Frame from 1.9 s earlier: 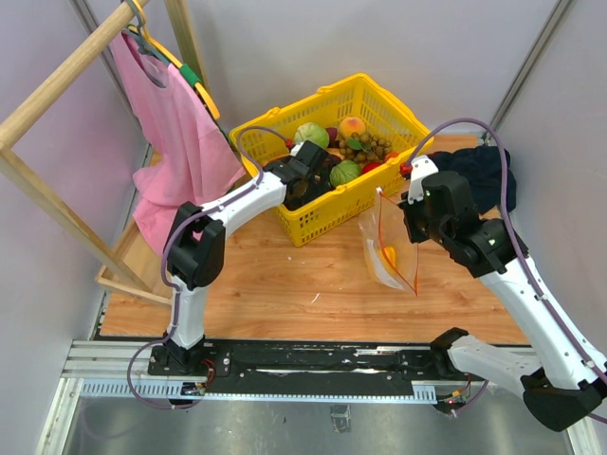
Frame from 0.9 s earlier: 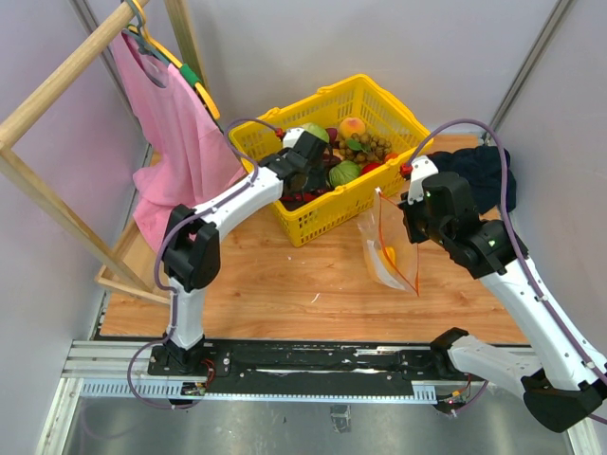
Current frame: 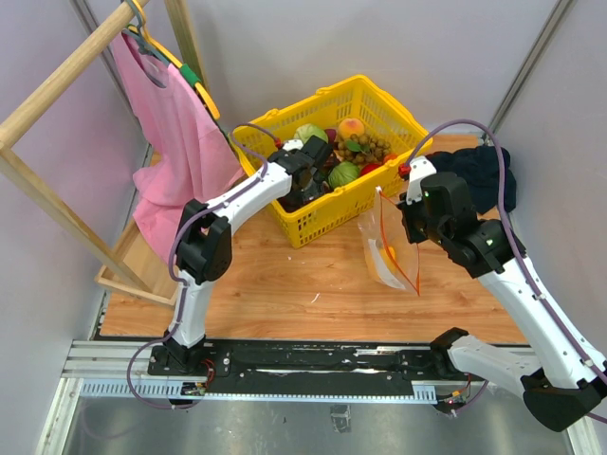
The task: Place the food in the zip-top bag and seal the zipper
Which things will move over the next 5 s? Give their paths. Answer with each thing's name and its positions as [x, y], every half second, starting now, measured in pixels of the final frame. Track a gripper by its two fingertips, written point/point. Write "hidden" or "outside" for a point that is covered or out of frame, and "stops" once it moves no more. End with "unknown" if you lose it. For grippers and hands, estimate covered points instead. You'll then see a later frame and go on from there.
yellow plastic basket: [329, 158] [326, 163] [324, 166] [323, 166] [323, 166] [322, 167] [322, 168] stops
robot's left gripper: [280, 203]/[310, 196] [273, 210]/[303, 204] [272, 223]/[300, 218] [276, 219]/[296, 215] [271, 199]/[293, 195] [270, 211]/[300, 206] [269, 226]/[298, 224] [273, 225]/[290, 223] [276, 212]/[290, 210] [270, 218]/[301, 216] [269, 230]/[297, 231]

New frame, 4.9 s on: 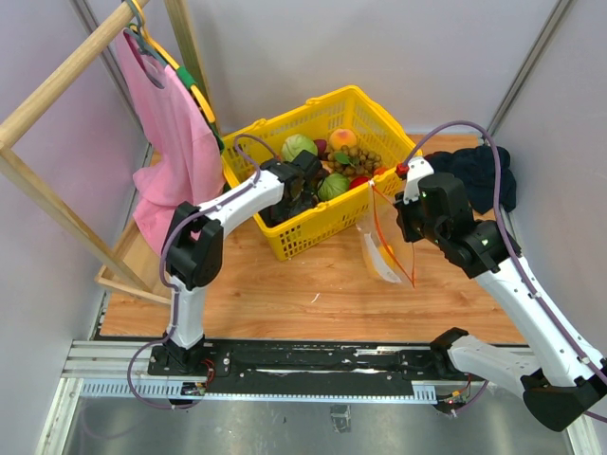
dark red apple: hidden hidden [277, 217] [286, 202] [298, 196] [318, 197] [339, 205] [354, 213] [367, 222] [370, 236] [368, 251]
robot's left gripper: [270, 227]/[299, 228] [270, 232]/[292, 233] [269, 207]/[292, 206] [280, 185]/[303, 182] [291, 172]/[312, 171] [312, 174]/[332, 176] [333, 177]/[351, 181] [350, 193]/[366, 198] [364, 199]/[382, 204] [362, 212]/[383, 219] [361, 212]/[390, 225]
robot's right gripper: [398, 220]/[400, 219] [398, 220]/[400, 219] [400, 219]/[402, 218] [412, 210]/[412, 210] [408, 213]/[416, 211] [413, 227]/[413, 227] [414, 220]/[414, 220] [399, 221]/[399, 221] stops

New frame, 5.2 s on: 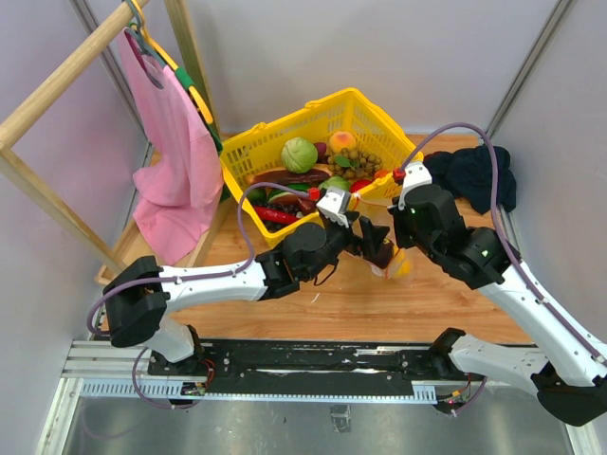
robot's left gripper: [359, 214]/[388, 226] [346, 201]/[380, 213] [303, 181]/[340, 187] [279, 193]/[312, 190] [285, 205]/[316, 203] [299, 208]/[325, 216] [303, 221]/[325, 231] [306, 220]/[328, 230] [313, 210]/[335, 224] [317, 215]/[338, 230] [317, 219]/[334, 230]

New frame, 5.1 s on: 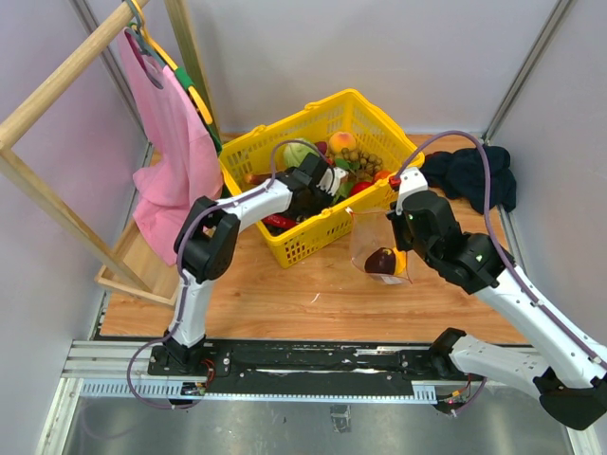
yellow bell pepper: hidden [315, 197] [316, 173] [338, 188] [362, 225] [377, 246] [375, 245] [370, 244] [365, 247] [364, 250] [364, 253]
robot's left gripper: [316, 218]/[334, 229] [318, 193]/[338, 204] [308, 172]/[331, 182] [336, 183]/[356, 203] [369, 215]/[380, 248] [379, 233]/[385, 266] [374, 221]/[384, 250] [369, 215]/[384, 251] [353, 214]/[375, 246] [342, 236]/[363, 246] [351, 256]/[351, 256]

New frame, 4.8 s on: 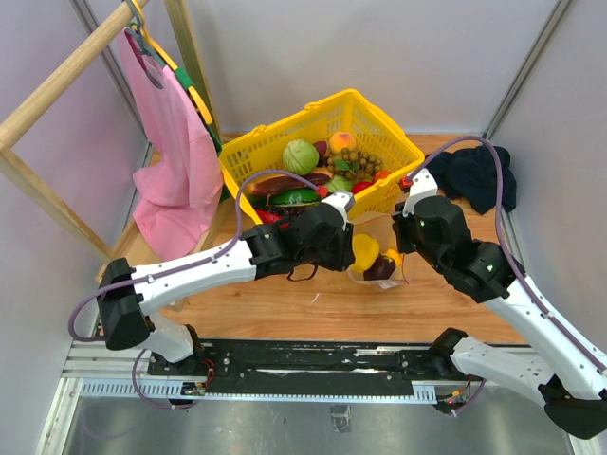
clear zip-top bag with orange zipper: [377, 250] [378, 252] [381, 254] [386, 253] [392, 253] [395, 253] [392, 252] stops
dark red apple: [379, 268] [383, 270] [382, 269] [381, 266] [391, 269] [395, 269] [390, 268] stops
yellow bell pepper: [362, 252] [367, 254] [370, 253] [376, 250] [386, 251] [388, 251] [384, 251] stops
robot's left gripper: [347, 256]/[354, 258] [361, 242]/[361, 242] [352, 249]/[352, 249] [353, 251]/[354, 251] [344, 240]/[361, 246] [318, 203]/[343, 210] [282, 181]/[314, 185] [281, 188]/[309, 201] [278, 207]/[297, 228] [281, 220]/[293, 238] [293, 219]/[296, 225]
robot's right gripper: [394, 225]/[394, 225] [400, 228]/[400, 228] [411, 225]/[411, 225] [420, 223]/[420, 223] [418, 223]/[418, 223] [418, 225]/[418, 225] [413, 225]/[413, 225] [411, 226]/[411, 226] [409, 226]/[409, 226] stops

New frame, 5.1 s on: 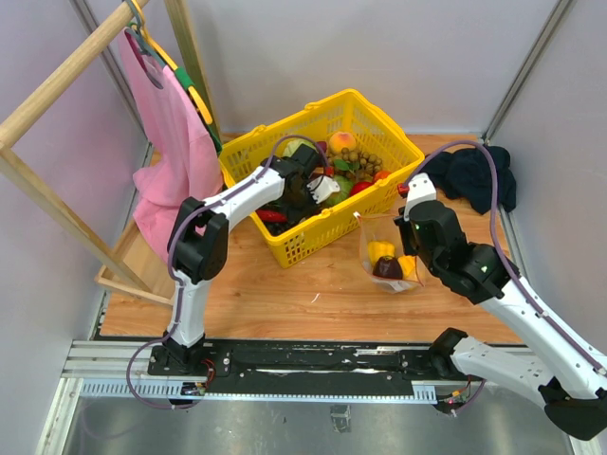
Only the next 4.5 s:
clear zip-top bag with orange zipper: [390, 253] [389, 253] [388, 253] [386, 254] [382, 255] stops
dark red apple: [387, 268] [387, 268] [387, 269] [385, 270] [382, 270] [372, 272] [374, 273] [372, 272] [375, 274] [377, 275]
yellow bell pepper: [380, 253] [380, 253] [380, 253] [379, 252] [375, 251] [364, 253] stops
red chili pepper: [276, 216] [283, 211] [288, 189] [293, 167] [316, 172] [346, 202] [364, 235] [367, 245] [366, 266] [366, 279]
robot's left gripper: [294, 219]/[297, 224] [309, 208]/[312, 214] [311, 174]/[315, 178] [304, 146]/[309, 148] [323, 151]/[328, 152] [353, 187]/[357, 188] [383, 226]/[386, 232] [388, 244]/[390, 251] [384, 237]/[388, 262] [379, 232]/[385, 268]
robot's right gripper: [406, 226]/[406, 226] [403, 226]/[403, 226] [403, 226]/[403, 226] [399, 226]/[399, 226] [394, 226]/[394, 226] stops

